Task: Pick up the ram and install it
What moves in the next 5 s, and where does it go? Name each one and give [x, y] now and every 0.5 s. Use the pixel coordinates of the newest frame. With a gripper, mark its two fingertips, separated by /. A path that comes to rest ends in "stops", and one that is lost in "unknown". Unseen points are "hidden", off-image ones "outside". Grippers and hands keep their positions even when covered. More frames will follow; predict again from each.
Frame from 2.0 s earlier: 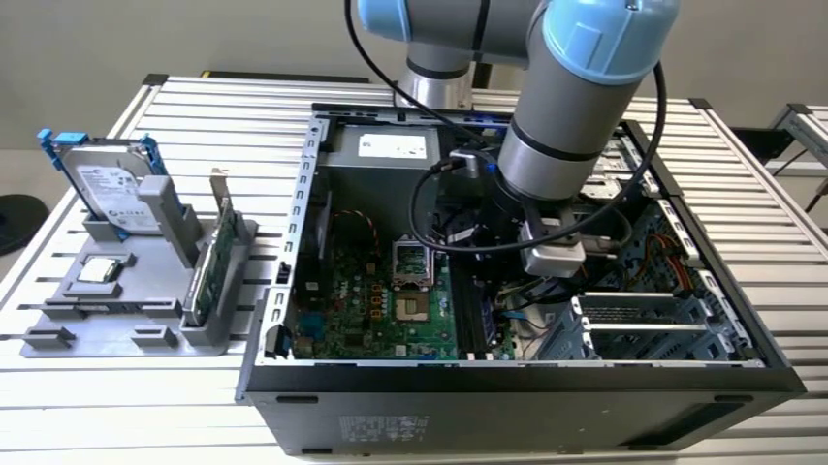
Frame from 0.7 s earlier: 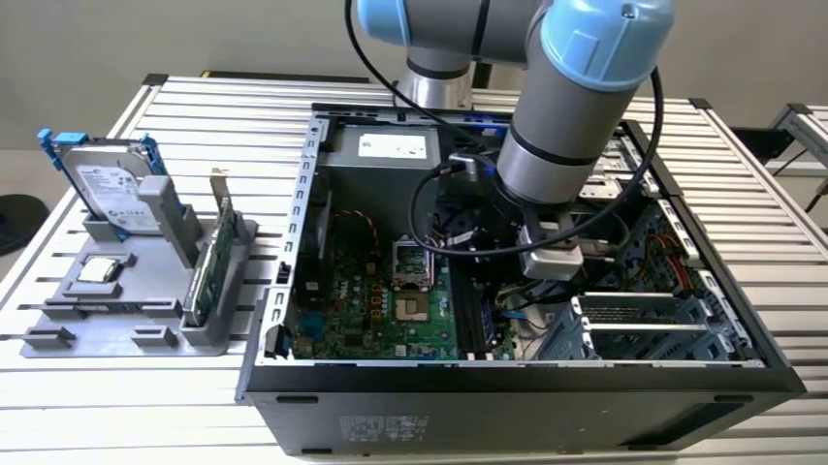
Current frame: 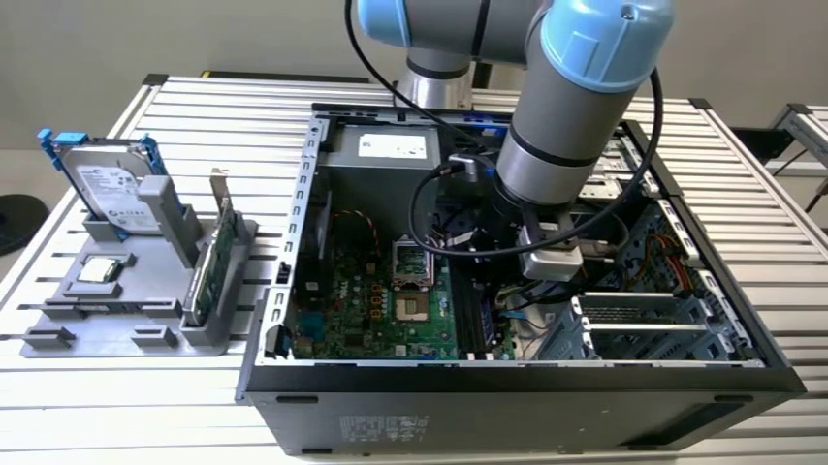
gripper: [484, 297]/[484, 297] [484, 297]/[484, 297] [485, 297]/[485, 297] [485, 297]/[485, 297] [485, 297]/[485, 297] [485, 297]/[485, 297] [484, 298]/[484, 298] [484, 298]/[484, 298] [451, 289]/[522, 294] [453, 284]/[525, 288] [456, 273]/[530, 278]

